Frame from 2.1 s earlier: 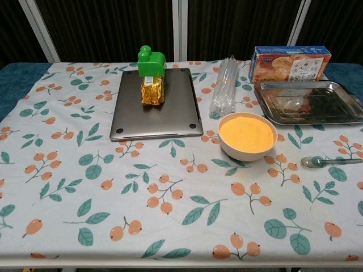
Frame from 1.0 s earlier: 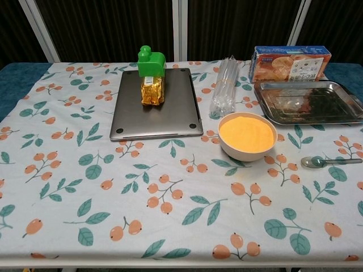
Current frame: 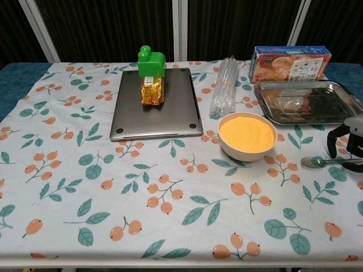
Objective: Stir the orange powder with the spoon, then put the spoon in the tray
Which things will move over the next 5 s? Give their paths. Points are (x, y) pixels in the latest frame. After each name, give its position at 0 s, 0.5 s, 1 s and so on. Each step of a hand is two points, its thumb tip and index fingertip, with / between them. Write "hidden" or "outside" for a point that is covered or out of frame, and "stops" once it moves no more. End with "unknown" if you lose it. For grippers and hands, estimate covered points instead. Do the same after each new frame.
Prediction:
clear plastic spoon: (328, 162) (329, 164) (340, 147) (306, 114) (253, 120) (251, 121) (251, 121) (251, 123) (252, 122) (257, 112) (257, 108)
right robot hand: (344, 165)/(333, 156) (341, 165)/(335, 159) (351, 146)/(345, 141) (319, 112)/(309, 109) (265, 116)/(258, 112) (271, 120)/(252, 107) (265, 123)/(252, 114) (263, 122)/(254, 117) (262, 118)/(256, 115) (265, 102)/(257, 101) (263, 95)/(255, 94)

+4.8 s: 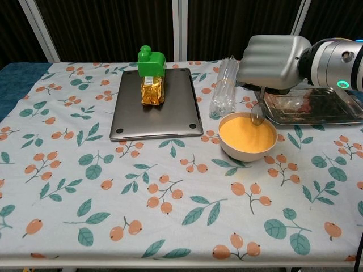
clear plastic spoon: (260, 104) (253, 114) (249, 118) (251, 113) (247, 119) (244, 123) (246, 122) (242, 118) (242, 118) (245, 105) (249, 102)
right robot hand: (267, 91)/(258, 90) (258, 103)/(250, 102) (255, 106)/(246, 105) (257, 99)/(249, 98) (252, 109)/(244, 108) (249, 113)/(241, 112) (252, 111)/(243, 110) (248, 106)/(239, 105) (247, 107)/(239, 106) (249, 95)/(241, 94) (254, 93)/(245, 92)

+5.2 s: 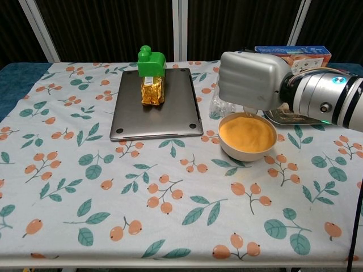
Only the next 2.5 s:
clear plastic spoon: (251, 103) (253, 102) (268, 83) (300, 88) (302, 109) (302, 110)
right robot hand: (256, 94)/(247, 92) (259, 92)/(251, 90) (278, 75)/(271, 71) (310, 88)/(305, 83) (314, 110)/(309, 99) (360, 79)/(344, 69)

